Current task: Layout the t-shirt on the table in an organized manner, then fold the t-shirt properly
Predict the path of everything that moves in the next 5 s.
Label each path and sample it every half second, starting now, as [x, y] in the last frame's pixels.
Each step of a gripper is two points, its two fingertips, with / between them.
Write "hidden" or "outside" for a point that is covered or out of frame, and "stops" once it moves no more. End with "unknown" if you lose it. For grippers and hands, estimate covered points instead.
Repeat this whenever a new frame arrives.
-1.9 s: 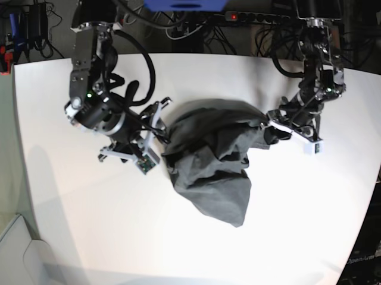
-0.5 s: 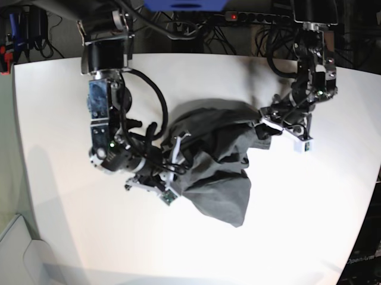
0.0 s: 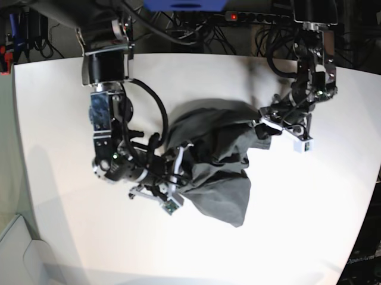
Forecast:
dark grey t-shirt: [212, 156] [204, 164] [164, 205] [104, 193] [96, 182] [95, 182] [95, 182] [95, 182] [94, 179] [96, 171] [99, 153]
robot's left gripper: [271, 135]/[259, 137] [278, 142]/[266, 144] [284, 141]/[272, 144] [287, 137]/[276, 139] [287, 137]/[275, 140] [288, 137]/[276, 139] [287, 134]/[275, 137] [287, 134]/[275, 137] [287, 136]/[276, 138] [287, 140]/[276, 143] [289, 153]/[277, 156]
robot's right gripper: [190, 174]/[183, 180] [165, 222]/[163, 223] outside [40, 251]/[36, 251] [34, 208]/[18, 204] [136, 181]/[117, 190] [147, 179]/[127, 188] [150, 170]/[132, 178] [130, 168]/[129, 169] [135, 125]/[134, 126] [125, 69]/[124, 69]

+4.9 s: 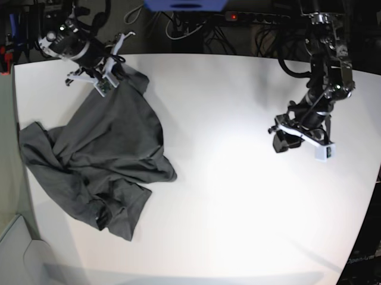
dark grey t-shirt: [99, 154] [100, 151] [100, 149] [101, 148] [101, 148] [136, 148] [181, 148] [216, 151] [224, 150] stops
robot's left gripper: [289, 148]/[277, 151] [276, 166]/[258, 168] [215, 177]/[186, 178] [184, 171]/[155, 172] [176, 174]/[162, 175] [200, 180]/[198, 180] [269, 202]/[268, 202] [306, 198]/[305, 198] [336, 184]/[311, 183] [308, 176]/[283, 179] [296, 152]/[273, 159]
robot's right gripper: [126, 75]/[125, 75] [110, 62]/[109, 62] [115, 65]/[103, 76] [115, 69]/[103, 80] [115, 71]/[103, 82] [117, 72]/[105, 82] [115, 83]/[102, 93] [118, 111]/[104, 120] [159, 161]/[145, 175] [180, 170]/[164, 184] [184, 171]/[169, 181]

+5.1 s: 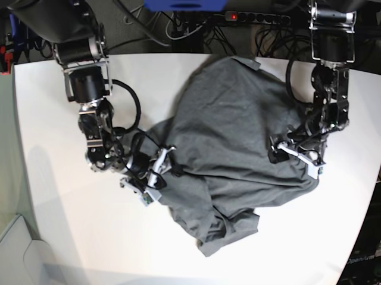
dark grey t-shirt: [224, 151] [223, 151] [222, 152] [221, 152] [222, 152] [221, 153] [215, 156] [203, 159] [198, 160] [198, 160] [201, 156]
robot's left gripper: [296, 152]/[273, 159] [299, 151]/[275, 156] [298, 151]/[274, 155] [300, 149]/[276, 153] [299, 147]/[275, 151] [299, 147]/[275, 151] [300, 146]/[276, 151] [300, 146]/[276, 150] [302, 144]/[278, 147] [286, 171]/[260, 174] [275, 162]/[250, 164]
robot's right gripper: [182, 172]/[168, 181] [183, 175]/[169, 183] [173, 171]/[171, 172] [109, 202]/[108, 203] [165, 180]/[153, 189] [174, 161]/[160, 175] [122, 204]/[119, 205] [71, 202]/[60, 198] [72, 180]/[56, 173] [128, 180]/[108, 181] [142, 139]/[124, 146]

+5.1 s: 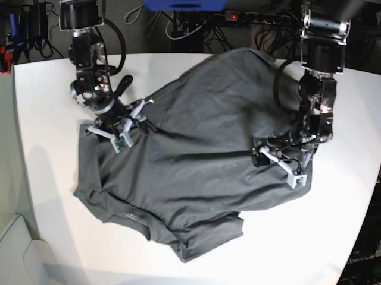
dark grey t-shirt: [202, 154] [208, 135] [208, 133] [207, 132] [199, 135] [192, 136] [191, 135] [190, 135] [183, 136] [177, 137] [173, 137]
robot's left gripper: [281, 159]/[256, 162] [301, 154]/[276, 156] [325, 158]/[302, 165] [319, 145]/[296, 152] [318, 145]/[295, 151] [316, 144]/[292, 150] [316, 154]/[291, 160] [309, 146]/[284, 151] [265, 131]/[238, 126] [246, 125]/[219, 116] [311, 136]/[290, 145]
robot's right gripper: [147, 131]/[129, 139] [192, 83]/[178, 102] [164, 148]/[147, 163] [176, 187]/[170, 192] [168, 188]/[161, 191] [100, 204]/[91, 205] [133, 199]/[123, 201] [191, 157]/[183, 163] [182, 157]/[174, 163] [182, 155]/[174, 161] [183, 150]/[174, 156]

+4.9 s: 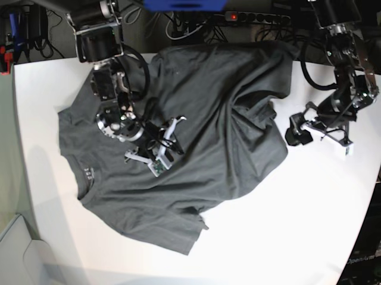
dark grey t-shirt: [173, 137] [173, 137] [178, 137] [188, 136] [178, 134] stops
robot's left gripper: [312, 132]/[289, 141] [291, 141]/[272, 152] [273, 152]/[273, 152] [293, 197]/[292, 197] [229, 169]/[228, 168] [235, 168]/[212, 150] [271, 162]/[244, 159] [246, 157]/[220, 153] [234, 161]/[209, 156] [223, 155]/[220, 154] [224, 161]/[224, 161]
robot's right gripper: [183, 151]/[174, 157] [182, 148]/[174, 154] [176, 148]/[168, 154] [172, 148]/[164, 154] stops

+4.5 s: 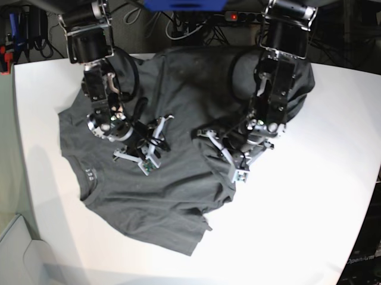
dark grey t-shirt: [177, 134] [177, 134] [177, 134] [177, 134] [180, 134] [189, 135] [199, 138] [207, 140] [207, 140] [207, 141] [209, 146]
robot's left gripper: [223, 155]/[220, 154] [224, 161]/[224, 161] [252, 157]/[229, 155] [243, 146]/[222, 144] [254, 151]/[252, 151] [320, 178]/[318, 178] [352, 173]/[351, 173] [356, 169]/[348, 173] [340, 153]/[317, 162] [324, 150]/[301, 158] [333, 188]/[309, 193]
robot's right gripper: [170, 147]/[162, 153] [170, 147]/[162, 153] [170, 147]/[162, 153] [170, 147]/[162, 153] [170, 147]/[162, 153] [172, 147]/[164, 153] [172, 146]/[164, 152] [169, 146]/[161, 152] [169, 146]/[161, 151] [169, 154]/[161, 159] [160, 173]/[152, 179]

